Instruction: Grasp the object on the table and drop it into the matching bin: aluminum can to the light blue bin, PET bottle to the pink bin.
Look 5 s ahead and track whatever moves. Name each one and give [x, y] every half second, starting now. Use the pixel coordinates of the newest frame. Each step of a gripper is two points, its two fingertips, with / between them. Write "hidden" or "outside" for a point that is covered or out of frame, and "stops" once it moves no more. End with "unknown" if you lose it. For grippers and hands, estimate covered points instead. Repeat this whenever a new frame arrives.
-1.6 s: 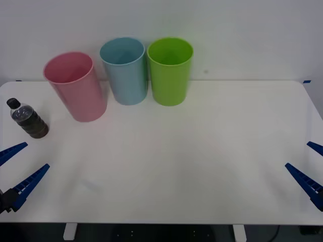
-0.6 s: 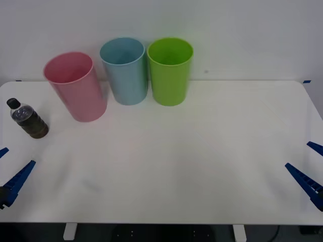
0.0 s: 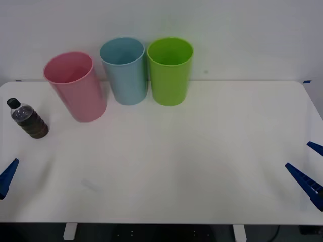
PET bottle with dark drink: [29, 119] [29, 119] [29, 119] [29, 119] [29, 119] [29, 119] [29, 119] [29, 119] [28, 120] [26, 123] [16, 127]
robot's left gripper: [16, 162]/outside [6, 159]/outside [9, 151]/outside [23, 137]/outside [35, 127]/[6, 132] [39, 121]/[10, 125] [41, 117]/[12, 121] [41, 115]/[13, 119] [33, 117]/[26, 118] [33, 119]/[27, 119] [19, 125]/[13, 126]

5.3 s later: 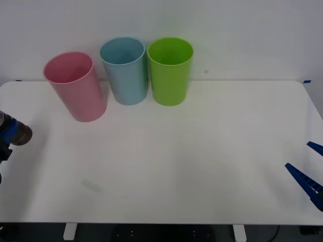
PET bottle with dark drink: [10, 129] [7, 108] [5, 81] [11, 58] [32, 42] [49, 36] [58, 49] [81, 75] [81, 88] stops
robot's left gripper: [11, 123]/[4, 123] outside outside outside [34, 33]/[29, 33] [57, 32]/[51, 31] [63, 34]/[49, 32] [66, 37]/[41, 34] [48, 48]/[23, 46] [19, 68]/outside [2, 103]/outside

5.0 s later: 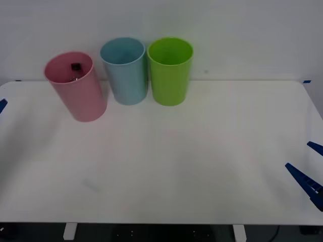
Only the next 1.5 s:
robot's left gripper: [2, 103]/outside [6, 139]/outside [9, 165]/outside outside

